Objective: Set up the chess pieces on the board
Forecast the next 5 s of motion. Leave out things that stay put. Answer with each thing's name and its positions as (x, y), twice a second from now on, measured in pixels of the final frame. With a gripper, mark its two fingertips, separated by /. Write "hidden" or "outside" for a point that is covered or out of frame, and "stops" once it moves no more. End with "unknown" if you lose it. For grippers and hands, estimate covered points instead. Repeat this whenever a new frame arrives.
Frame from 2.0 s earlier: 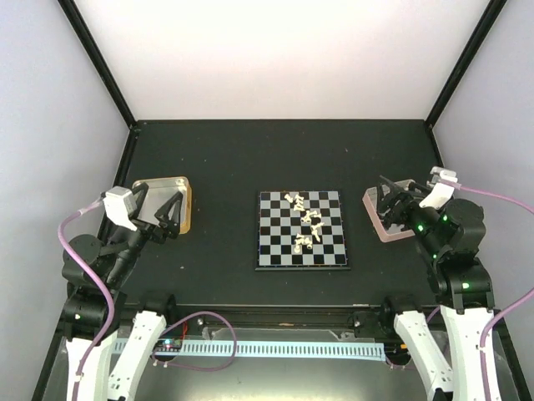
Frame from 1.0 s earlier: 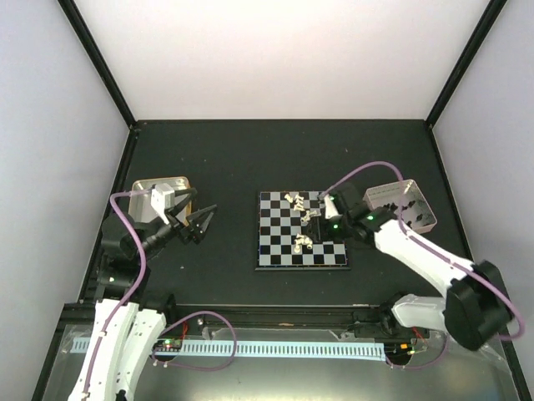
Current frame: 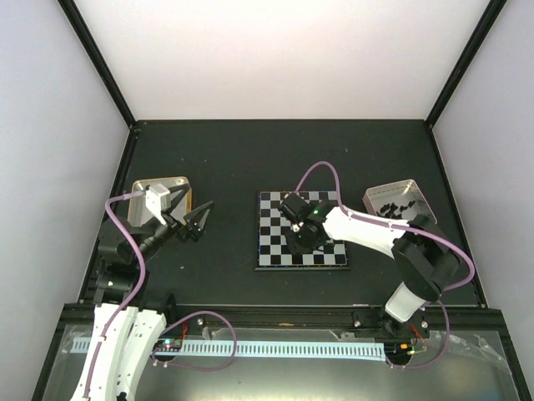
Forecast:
white chess pawn: hidden hidden hidden (289, 198) (289, 198) (289, 198) hidden hidden hidden hidden (271, 212)
robot's left gripper: (188, 186)/(212, 203) (185, 185)/(210, 202) (178, 184)/(205, 197) (177, 184)/(205, 197) (177, 184)/(205, 196) (177, 184)/(205, 196) (177, 184)/(204, 192) (182, 186)/(208, 193) (187, 186)/(210, 194) (216, 207)/(231, 203) (247, 219)/(256, 214)
robot's right gripper: (294, 249)/(300, 247) (284, 240)/(286, 240) (264, 202)/(266, 201) (264, 198)/(266, 198) (265, 195)/(269, 193) (267, 197)/(276, 194) (285, 196)/(293, 194) (286, 201)/(293, 199) (289, 197)/(291, 196) (285, 202)/(286, 202) (266, 224)/(266, 224)

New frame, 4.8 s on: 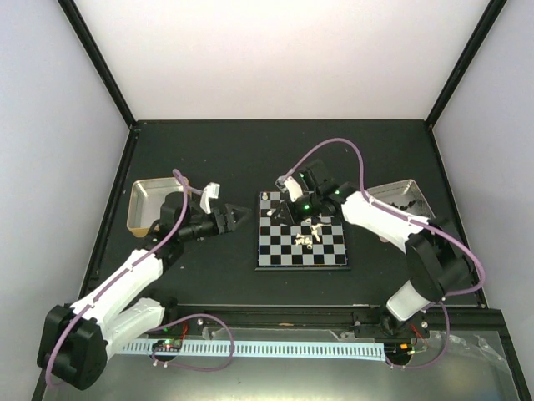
white chess pawn: (271, 212) hidden hidden hidden (252, 213) (250, 213) (253, 205) (264, 210) (268, 210) (265, 206) (265, 205)
robot's left gripper: (239, 217)/(251, 213) (255, 220)/(260, 217) (257, 216)/(258, 215) (252, 211)/(253, 209) (250, 211)/(251, 207) (251, 210)/(251, 207) (235, 220)/(241, 205) (192, 217)/(212, 211) (187, 219)/(211, 216) stops
robot's right gripper: (272, 218)/(273, 218) (258, 225)/(258, 224) (256, 223)/(258, 222) (254, 211)/(259, 212) (256, 208)/(261, 210) (251, 211)/(252, 211) (255, 204)/(256, 204) (265, 213)/(266, 213) (268, 204)/(269, 204) stops

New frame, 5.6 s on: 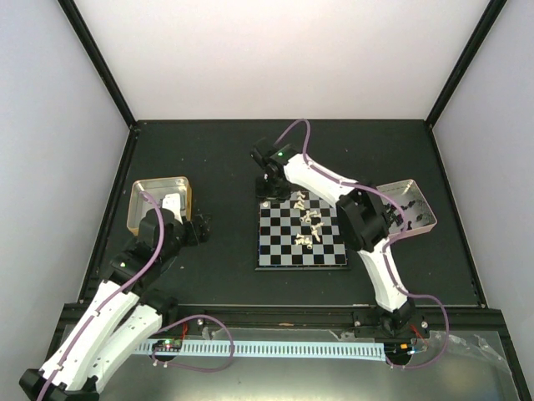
robot's left gripper: (185, 219)/(210, 216) (208, 220)/(228, 222) (213, 220)/(232, 219) (209, 213)/(228, 211) (207, 213)/(227, 210) (206, 214)/(227, 211) (206, 214)/(226, 211) (205, 215)/(225, 212) (204, 215)/(225, 212) (219, 221)/(237, 222) (218, 217)/(237, 219)
robot's right gripper: (263, 200)/(273, 201) (303, 206)/(314, 206) (260, 195)/(274, 192) (264, 196)/(269, 194) (263, 198)/(266, 197) (264, 202)/(267, 201) (264, 205)/(270, 202) (265, 205)/(267, 204) (263, 207)/(273, 204) (299, 227)/(309, 225) (304, 237)/(309, 236)

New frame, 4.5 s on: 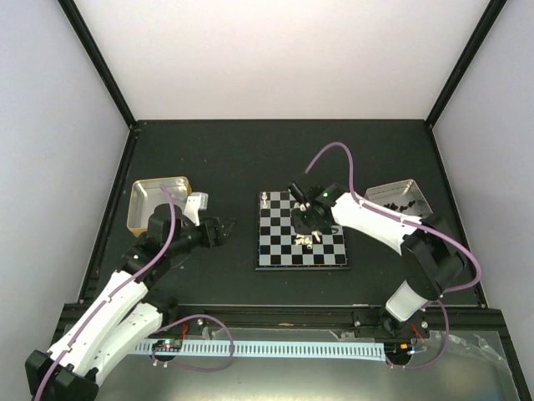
white chess knight: (307, 241) hidden hidden hidden hidden hidden hidden hidden (275, 196) stops
robot's left gripper: (218, 220)/(236, 222) (218, 217)/(237, 219) (217, 217)/(236, 218) (209, 213)/(228, 214) (205, 212)/(225, 212) (206, 212)/(227, 212) (205, 212)/(226, 212) (204, 213)/(225, 213) (214, 218)/(233, 219) (223, 223)/(240, 223) (223, 223)/(240, 223)
robot's right gripper: (298, 226)/(308, 224) (304, 237)/(310, 236) (306, 237)/(307, 236) (290, 211)/(291, 210) (274, 200)/(276, 199) (272, 195)/(274, 194) (273, 195)/(276, 194) (271, 195)/(277, 192) (301, 212)/(312, 210) (311, 240)/(321, 239) (308, 246)/(313, 246)

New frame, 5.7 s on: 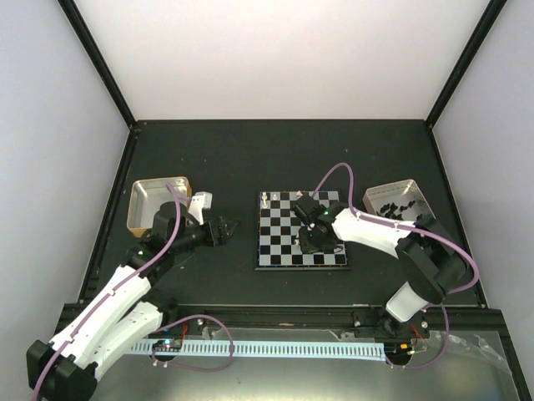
robot's left gripper: (223, 222)/(240, 223) (239, 227)/(252, 228) (260, 226)/(264, 225) (270, 232)/(271, 232) (270, 231)/(270, 231) (274, 213)/(275, 214) (280, 207)/(281, 208) (274, 206)/(275, 206) (275, 202)/(276, 202) (272, 200)/(280, 203) (269, 184)/(282, 188)
robot's right gripper: (310, 247)/(313, 247) (294, 227)/(297, 226) (273, 236)/(273, 233) (270, 238)/(271, 235) (271, 243)/(274, 227) (303, 207)/(324, 202) (328, 204)/(351, 209) (328, 206)/(350, 212) (326, 208)/(347, 214) (324, 209)/(346, 215) (319, 216)/(337, 219)

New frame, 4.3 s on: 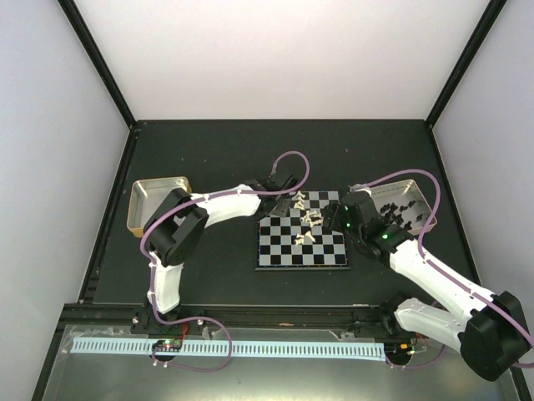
tall white chess piece: (310, 236) (310, 236) hidden hidden hidden hidden (307, 233) (294, 221) (276, 206) (265, 197) (263, 197)
robot's left gripper: (273, 202)/(279, 204) (271, 192)/(282, 196) (254, 191)/(270, 195) (241, 206)/(257, 209) (239, 204)/(255, 206) (236, 202)/(253, 204) (235, 202)/(252, 205) (240, 206)/(257, 209) (248, 201)/(262, 208) (258, 197)/(266, 202) (259, 197)/(262, 199)
robot's right gripper: (325, 208)/(346, 214) (323, 210)/(344, 216) (314, 233)/(328, 232) (307, 236)/(317, 233) (303, 233)/(311, 230) (304, 234)/(310, 232) (302, 230)/(306, 229) (292, 211)/(296, 211) (278, 189)/(279, 193) (265, 190)/(264, 194) (263, 190)/(262, 194)

